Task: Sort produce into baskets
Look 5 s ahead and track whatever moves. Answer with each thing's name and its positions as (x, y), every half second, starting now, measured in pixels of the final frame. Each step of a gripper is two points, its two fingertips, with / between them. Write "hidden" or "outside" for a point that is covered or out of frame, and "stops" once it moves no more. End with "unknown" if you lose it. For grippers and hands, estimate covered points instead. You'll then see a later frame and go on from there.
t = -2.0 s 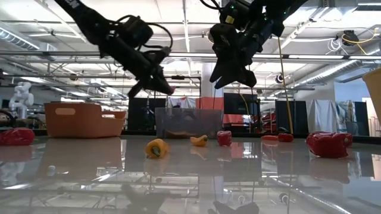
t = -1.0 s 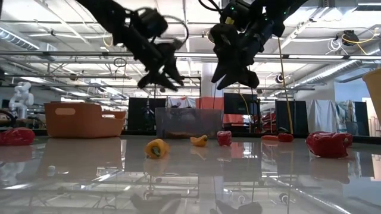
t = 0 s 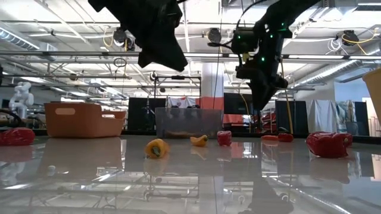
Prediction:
small orange carrot: (270, 138) (270, 138) (270, 138) (242, 109) (214, 96) hidden hidden hidden hidden hidden hidden
small yellow pepper: (199, 141) (199, 141) (199, 141) (199, 141) (199, 141) (199, 141) (199, 141) (197, 141) (195, 142) (193, 137) (187, 112)
robot's left gripper: (183, 70)/(186, 65) (181, 65)/(184, 59) (180, 63)/(184, 57) (136, 78)/(137, 73) (127, 94)/(128, 89) (134, 98)/(136, 90) (142, 113)/(140, 106) (157, 125)/(149, 122) (107, 147)/(85, 142) (67, 150)/(36, 146) (51, 139)/(21, 135)
robot's right gripper: (255, 110)/(259, 111) (264, 134)/(267, 133) (264, 143)/(266, 143) (241, 114)/(242, 114) (208, 95)/(208, 95) (201, 91)/(205, 94) (199, 88)/(202, 92) (204, 94)/(208, 98) (194, 125)/(200, 129) (185, 151)/(192, 151) (184, 114)/(185, 114)

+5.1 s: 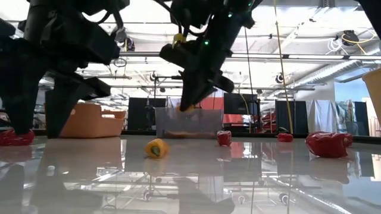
yellow pepper: (157, 149) (157, 149) (157, 149) (157, 149) (157, 149) (157, 149) (157, 149) (154, 149) (150, 150) (167, 115) (186, 77)
robot's left gripper: (51, 139)/(22, 135) (67, 136)/(46, 132) (85, 134)/(70, 130) (90, 134)/(75, 130) (112, 126)/(87, 127) (169, 92)/(141, 98) (195, 121)/(163, 126) (174, 137)/(140, 141) (156, 158)/(129, 161) (161, 116)/(160, 116) (189, 75)/(188, 75)
robot's right gripper: (183, 110)/(184, 110) (182, 105)/(183, 106) (185, 104)/(186, 105) (192, 110)/(197, 112) (190, 90)/(197, 94) (237, 39)/(245, 46) (292, 9)/(299, 20) (289, 10)/(296, 20) (287, 9)/(294, 20) (284, 10)/(291, 20) (265, 17)/(275, 26)

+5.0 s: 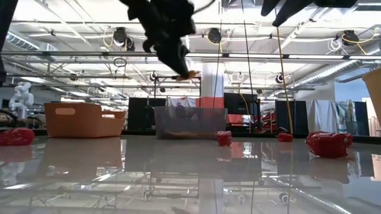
red pepper: (342, 140) (342, 140) (342, 140) (342, 140) (342, 140) (342, 140) (342, 140) (341, 140) (336, 135) (329, 85) hidden
robot's left gripper: (188, 76)/(187, 76) (179, 89)/(178, 89) (176, 87)/(176, 85) (149, 78)/(148, 70) (148, 74)/(151, 63) (146, 75)/(148, 64) (141, 72)/(142, 61) (139, 72)/(140, 60) (137, 72)/(138, 60) (133, 76)/(131, 66) (150, 69)/(146, 63)
robot's right gripper: (264, 18)/(274, 26) (251, 34)/(263, 41) (293, 59)/(304, 61) (316, 77)/(318, 77) (326, 100)/(326, 101) (329, 122)/(329, 121) (338, 142)/(341, 139) (336, 145)/(341, 143) (344, 148)/(348, 147) (316, 100)/(322, 106) outside

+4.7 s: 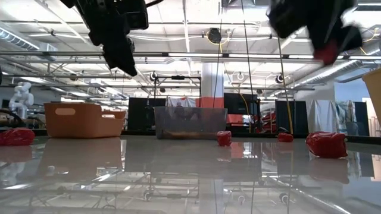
small red pepper: (285, 137) (285, 137) (285, 137) (285, 137) (285, 137) (285, 137) (285, 137) (285, 137) (276, 122) (290, 74) hidden
robot's left gripper: (135, 75)/(132, 65) (163, 60)/(161, 55) (170, 51)/(168, 44) (167, 53)/(164, 46) (166, 56)/(165, 47) (164, 63)/(167, 56) (164, 64)/(167, 57) (162, 66)/(165, 59) (156, 71)/(159, 65) (156, 73)/(156, 70) (156, 75)/(153, 69)
robot's right gripper: (320, 53)/(329, 66) outside outside (347, 57)/(376, 63) (276, 111)/(290, 113) (274, 133)/(288, 135) (272, 137)/(287, 139) (276, 142)/(287, 142) (269, 130)/(275, 132) (289, 60)/(296, 67) outside

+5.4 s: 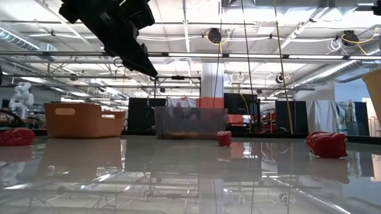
small red pepper: (224, 139) (224, 139) (224, 139) (224, 139) (226, 139) (229, 127) (279, 68) hidden hidden hidden hidden
robot's left gripper: (156, 74)/(151, 68) (158, 72)/(153, 65) (155, 77)/(152, 70) (118, 102)/(112, 97) (120, 100)/(112, 96) (120, 100)/(113, 96) (132, 93)/(126, 88) (141, 87)/(135, 81) (152, 77)/(149, 69) (150, 73)/(151, 61) (62, 95)/(67, 90)
robot's right gripper: outside outside (237, 90)/(255, 99) (218, 128)/(236, 134) (209, 141)/(228, 145) (220, 141)/(231, 143) (244, 62)/(253, 69) outside outside outside outside/(323, 23)

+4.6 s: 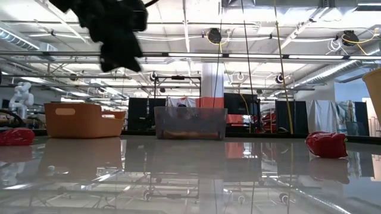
long red pepper: (16, 137) (16, 137) (16, 137) (16, 137) (17, 137) (26, 130) (138, 67) (224, 41) (235, 91) (245, 141) (245, 141)
large red pepper: (327, 144) (327, 144) (327, 144) (327, 144) (327, 144) (328, 144) (329, 144) (334, 145) (347, 145) (360, 146) (360, 146)
robot's left gripper: (142, 70)/(143, 56) (52, 101)/(57, 97) (27, 122)/(34, 115) (16, 141)/(24, 134) (13, 150)/(18, 149) (17, 147)/(20, 147) (162, 46)/(161, 36) (305, 9)/outside (354, 22)/(372, 3) (245, 101)/(253, 95) (245, 141)/(258, 143)
robot's right gripper: outside (313, 3)/(308, 25) (286, 21)/(283, 37) (278, 26)/(277, 40) (278, 26)/(277, 40) (279, 26)/(277, 41) (346, 30)/(341, 45) outside outside outside outside

